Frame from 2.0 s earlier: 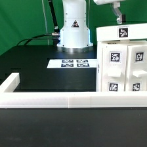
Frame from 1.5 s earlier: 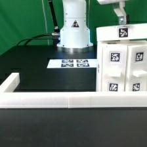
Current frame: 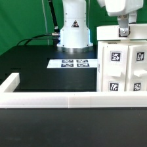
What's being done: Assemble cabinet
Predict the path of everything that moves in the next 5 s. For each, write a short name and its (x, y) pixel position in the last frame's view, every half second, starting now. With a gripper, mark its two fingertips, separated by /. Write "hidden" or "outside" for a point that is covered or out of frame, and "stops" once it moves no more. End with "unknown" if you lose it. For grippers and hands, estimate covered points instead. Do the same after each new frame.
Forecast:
white cabinet top: (125, 32) (126, 32) (128, 32) (129, 33) (129, 33) (127, 33) stops
gripper: (126, 35)/(131, 31) (121, 35)/(135, 31) (117, 35)/(139, 32) (117, 35)/(141, 32) (115, 35)/(139, 33) (117, 34)/(137, 33) (120, 34)/(132, 33) (123, 34)/(126, 35) (124, 30)/(129, 30) (126, 23)/(134, 21) (124, 24)/outside

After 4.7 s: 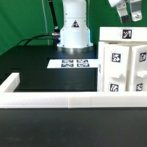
gripper: (126, 24)/(137, 21) (122, 24)/outside (121, 24)/outside (120, 26)/outside (124, 26)/(143, 23) (126, 29)/(135, 26) (125, 36)/(133, 33) (126, 36)/(131, 34) (118, 36)/(135, 34) (116, 35)/(138, 34) (115, 35)/(140, 33)

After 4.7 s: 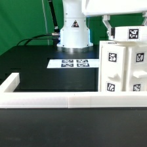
white cabinet top: (130, 34) (127, 34) (126, 34) (127, 35) (128, 35) (128, 35) (125, 36) stops
gripper: (115, 35)/(139, 34) (115, 35)/(140, 33) (115, 36)/(137, 34) (119, 36)/(135, 34) (124, 36)/(132, 35) (128, 36)/(128, 36) (132, 35)/(127, 36) (137, 27)/(132, 26) (138, 25)/(135, 24) (133, 25)/outside (132, 25)/outside

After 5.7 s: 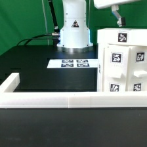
white cabinet top: (124, 37) (124, 37) (124, 37) (124, 37) (124, 37) (124, 37) (124, 37) (125, 37) (126, 37) (122, 36) (121, 36)
gripper: (126, 25)/outside (128, 24)/outside (129, 26)/outside (128, 30)/(139, 27) (120, 37)/(133, 33) (117, 43)/(131, 38) (120, 42)/(131, 38) (117, 42)/(133, 38) (112, 40)/(136, 38) (112, 40)/(136, 37) (112, 39)/(134, 37)

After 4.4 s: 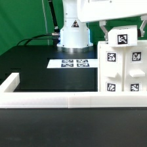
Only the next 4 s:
white cabinet top: (123, 36) (120, 36) (122, 35) (126, 35) (127, 35) (127, 34) (124, 34) (120, 35) (118, 36)
white cabinet body with doors: (123, 69) (123, 69) (122, 68) (123, 68) (123, 67) (122, 65) (120, 66) (118, 68) (117, 68)
gripper: (112, 40)/(137, 37) (112, 40)/(135, 37) (112, 38)/(131, 37) (119, 38)/(130, 38) (128, 37)/(129, 38) (132, 36)/(127, 38) (132, 36)/(126, 38) (137, 26)/(129, 27) (144, 21)/(138, 22)

